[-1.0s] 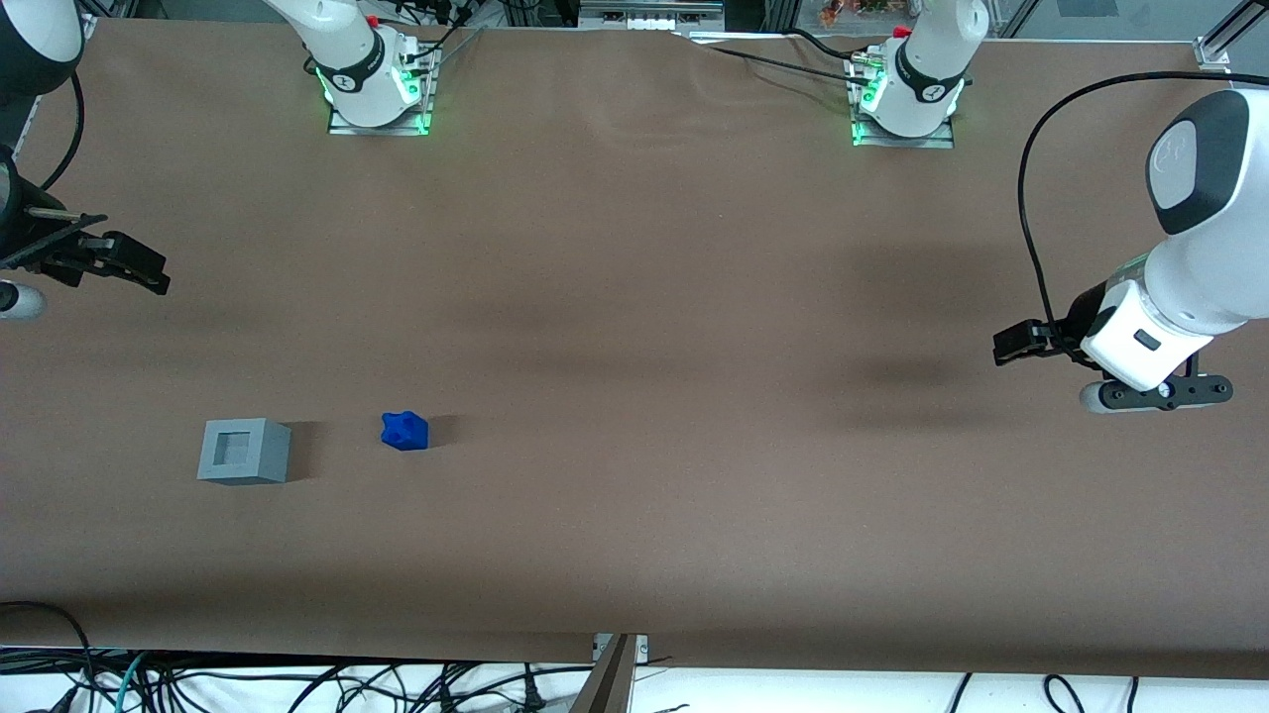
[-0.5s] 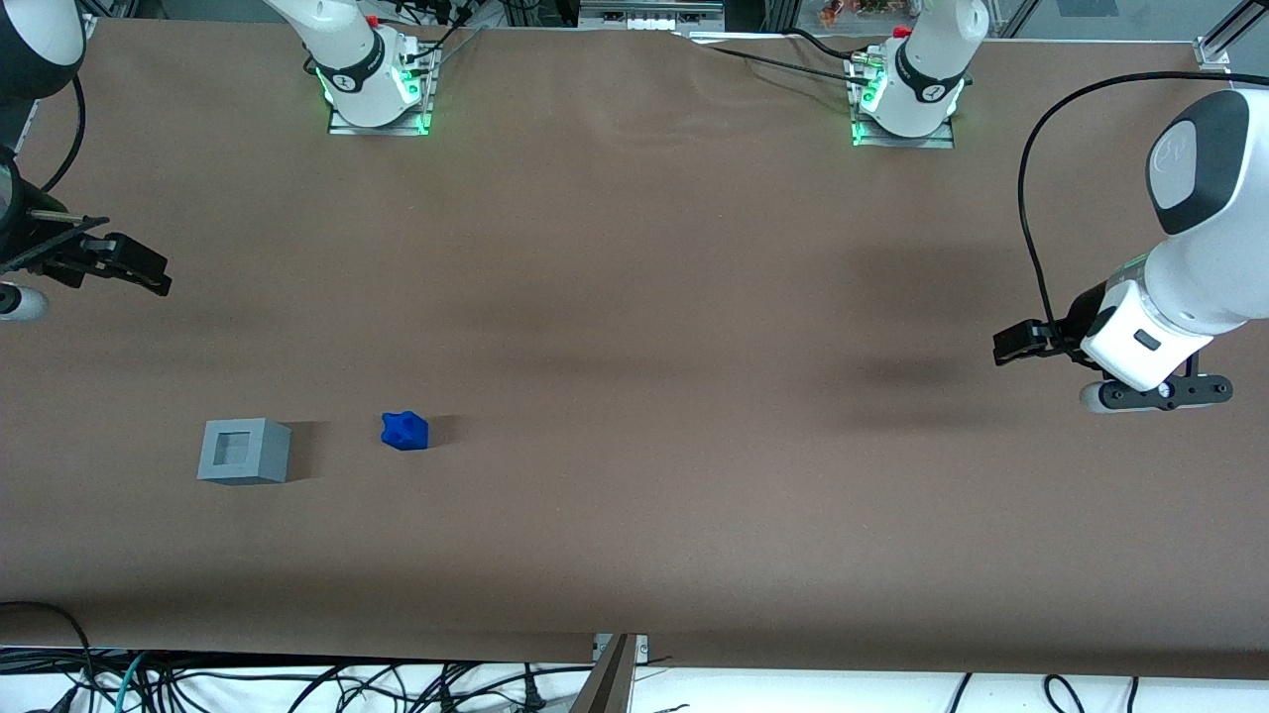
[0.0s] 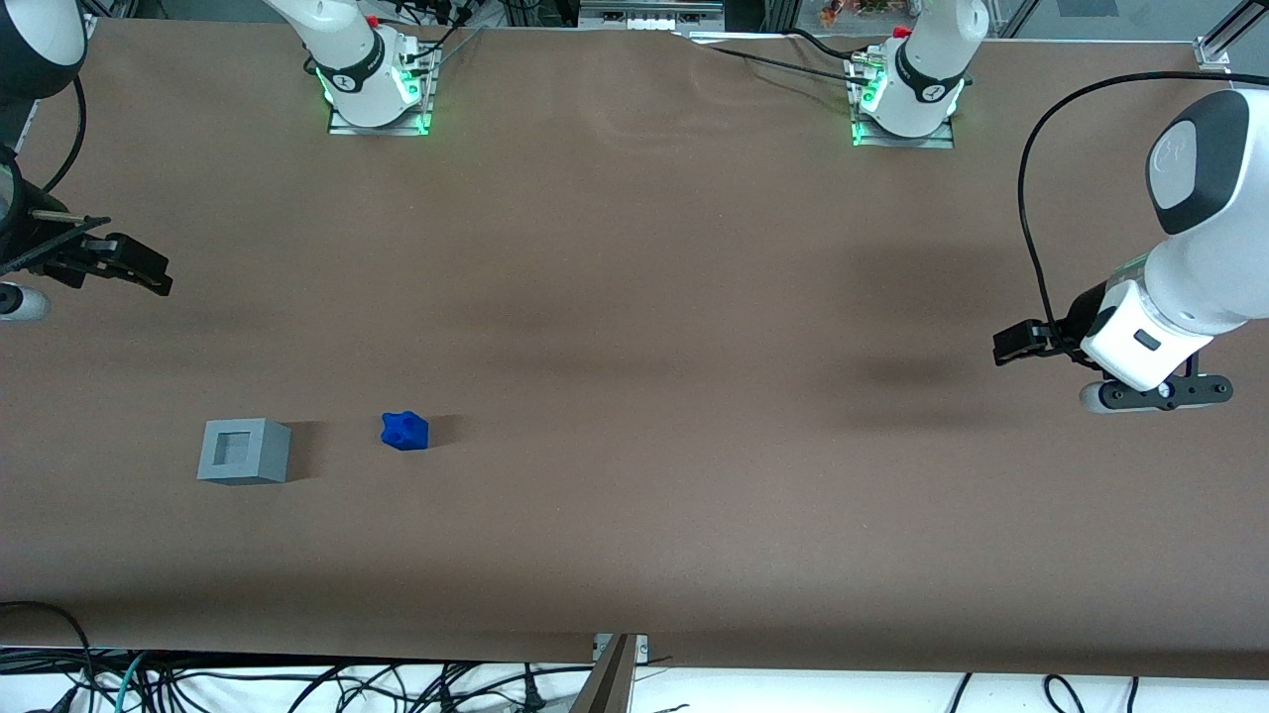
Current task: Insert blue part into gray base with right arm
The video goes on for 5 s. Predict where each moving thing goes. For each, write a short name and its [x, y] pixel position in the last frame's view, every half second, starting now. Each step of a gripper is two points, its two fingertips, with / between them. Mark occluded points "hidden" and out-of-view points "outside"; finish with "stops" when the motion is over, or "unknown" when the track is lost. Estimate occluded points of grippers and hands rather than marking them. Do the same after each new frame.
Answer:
gripper: [85, 282]/[164, 288] [85, 282]/[164, 288] [85, 282]/[164, 288] [85, 282]/[164, 288] [85, 282]/[164, 289] [87, 283]/[166, 289] [156, 322]/[230, 322] [261, 401]/[327, 402] [346, 430]/[403, 430] [360, 430]/[415, 431] [376, 433]/[416, 433]

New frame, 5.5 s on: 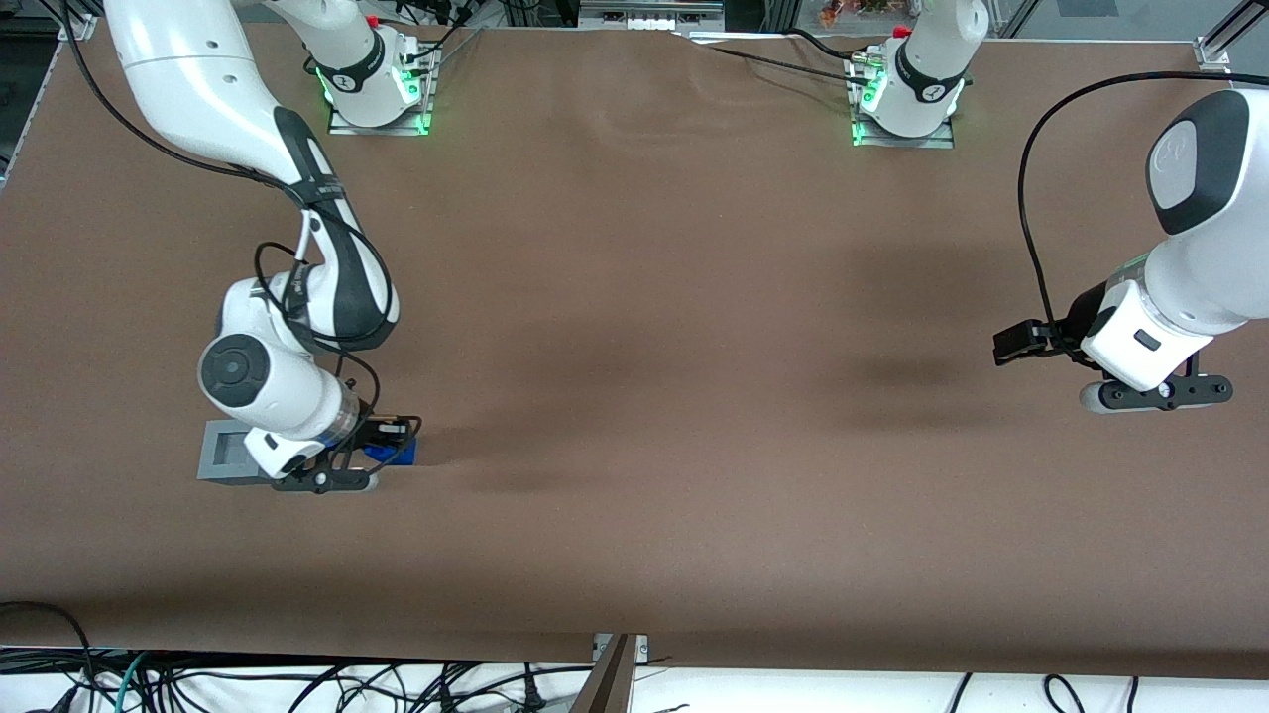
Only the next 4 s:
blue part: [393, 448] [286, 444] [228, 440] [225, 441] [218, 443] stops
gripper: [374, 445]/[403, 445] [256, 446]/[289, 442] [202, 440]/[234, 435] [202, 441]/[233, 437] [194, 443]/[225, 440] [193, 446]/[226, 443] [141, 468]/[204, 461] [119, 434]/[189, 421] [59, 405]/[142, 389]

